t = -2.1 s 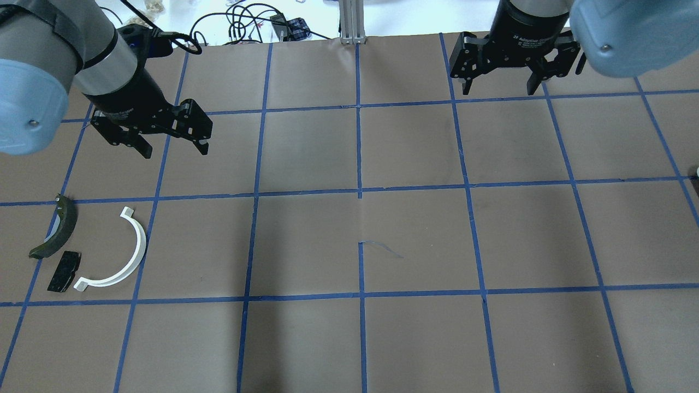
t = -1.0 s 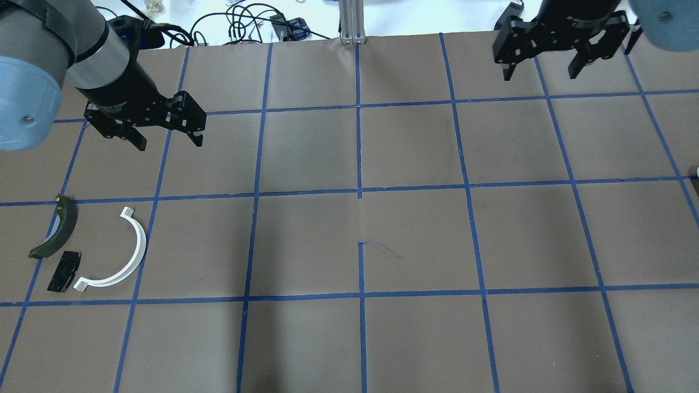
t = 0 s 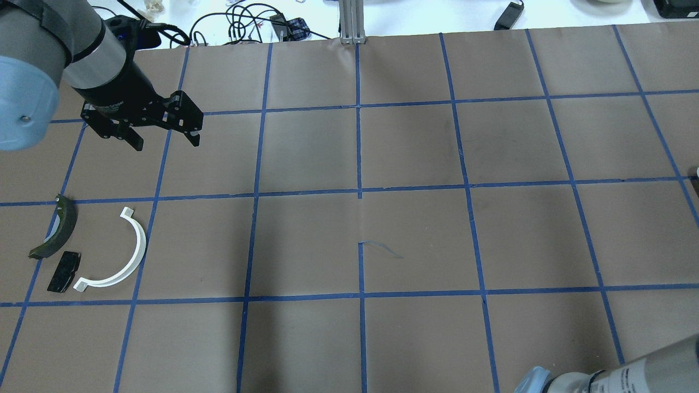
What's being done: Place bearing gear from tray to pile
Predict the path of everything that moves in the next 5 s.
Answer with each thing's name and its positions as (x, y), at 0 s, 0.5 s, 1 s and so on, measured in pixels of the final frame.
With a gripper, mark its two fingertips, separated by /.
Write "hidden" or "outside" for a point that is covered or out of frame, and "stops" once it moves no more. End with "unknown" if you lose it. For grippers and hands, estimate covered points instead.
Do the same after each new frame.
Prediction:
small black bearing gear: hidden hidden hidden hidden hidden hidden hidden hidden (626, 151) (505, 144) (409, 167)
robot's right gripper: outside outside outside outside outside outside outside outside (633, 146)/(645, 143) (501, 144)/(514, 143) (389, 169)/(400, 171)

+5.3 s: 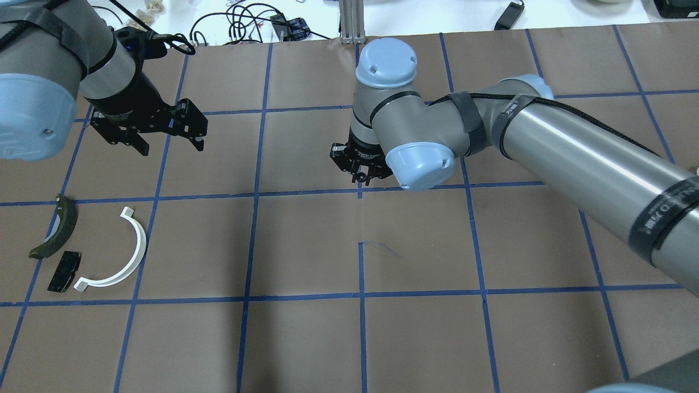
small black bearing gear: (360, 179) (356, 200) (353, 205) (352, 205) (352, 205) (352, 205) (352, 205) (352, 205) (352, 205) (351, 204) (345, 198)
robot's left gripper: (157, 154)/(205, 149) (163, 155)/(210, 150) (168, 151)/(215, 147) (217, 152)/(263, 151) (282, 168)/(324, 170) (317, 181)/(356, 185) (333, 193)/(369, 198) (336, 197)/(369, 203) (341, 200)/(365, 205) (347, 204)/(359, 206) (344, 197)/(353, 198)
robot's right gripper: (362, 182)/(372, 184) (356, 198)/(367, 200) (353, 175)/(390, 180) (404, 128)/(450, 129) (507, 98)/(556, 93) (676, 103)/outside outside outside outside outside outside

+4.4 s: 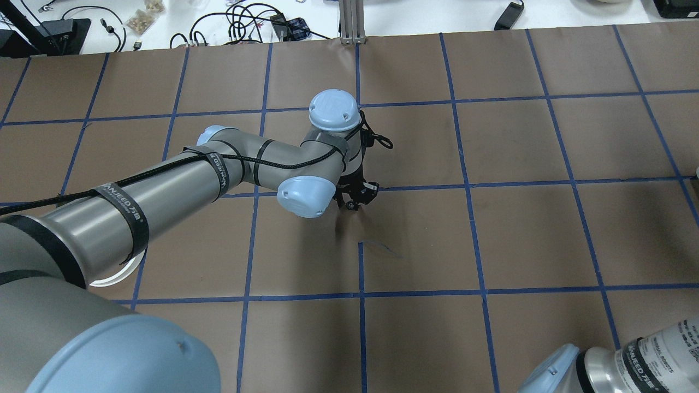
small black bearing gear: (352, 205) (349, 199) (266, 184) (174, 168) (108, 171) (91, 203) (97, 217) (104, 226) (107, 231) stops
small black bearing gear: hidden hidden hidden hidden hidden (464, 133) (364, 173) (335, 201) (330, 207) stops
robot's left gripper: (345, 203)/(361, 206) (347, 199)/(356, 200) (291, 165)/(301, 166) (184, 144)/(194, 145) (107, 173)/(117, 173) (96, 203)/(105, 204) (102, 217)/(112, 218) (110, 227)/(119, 227) (99, 226)/(126, 226) (88, 184)/(125, 186) (156, 142)/(197, 139)
robot's right gripper: outside outside outside outside (640, 123)/(652, 120) (458, 136)/(470, 137) (360, 176)/(370, 178) (345, 201)/(360, 205) (361, 162)/(400, 169) (466, 103)/(518, 104) (503, 91)/(563, 89)

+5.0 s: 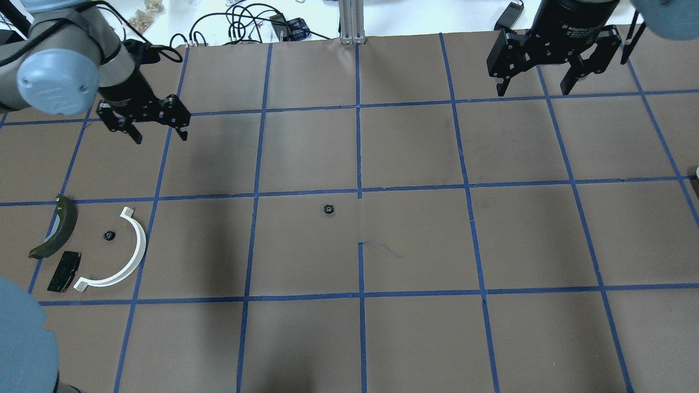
small black bearing gear: (329, 209) (329, 209) (329, 209) (329, 209) (329, 209) (329, 209) (326, 205) (322, 201) (268, 183) (170, 160) (93, 185)
robot's left gripper: (152, 142)/(193, 139) (260, 145)/(300, 144) (309, 178)/(347, 177) (315, 198)/(351, 198) (316, 204)/(351, 204) (319, 209)/(349, 209) (325, 211)/(344, 211) (328, 208)/(339, 208) (286, 178)/(296, 178) (172, 163)/(183, 163) (96, 188)/(106, 188)
robot's right gripper: (503, 92)/(563, 90) (498, 69)/(560, 78) (496, 67)/(558, 76) (495, 69)/(556, 78) stops

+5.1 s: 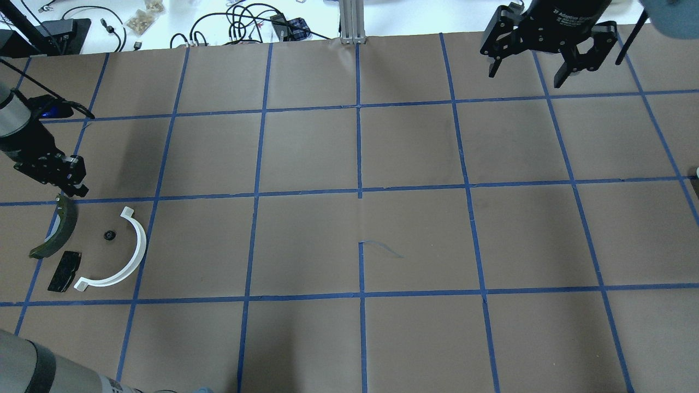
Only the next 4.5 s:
small black bearing gear: (78, 192) (84, 210) (95, 221) (100, 227) stops
robot's left gripper: (85, 195)/(95, 195) (88, 211)/(97, 212) (101, 222)/(110, 223) (105, 227)/(113, 228) (95, 225)/(116, 227) (77, 204)/(103, 205) (83, 156)/(116, 153) (121, 122)/(167, 119) (175, 138)/(226, 133) (168, 139)/(221, 137)

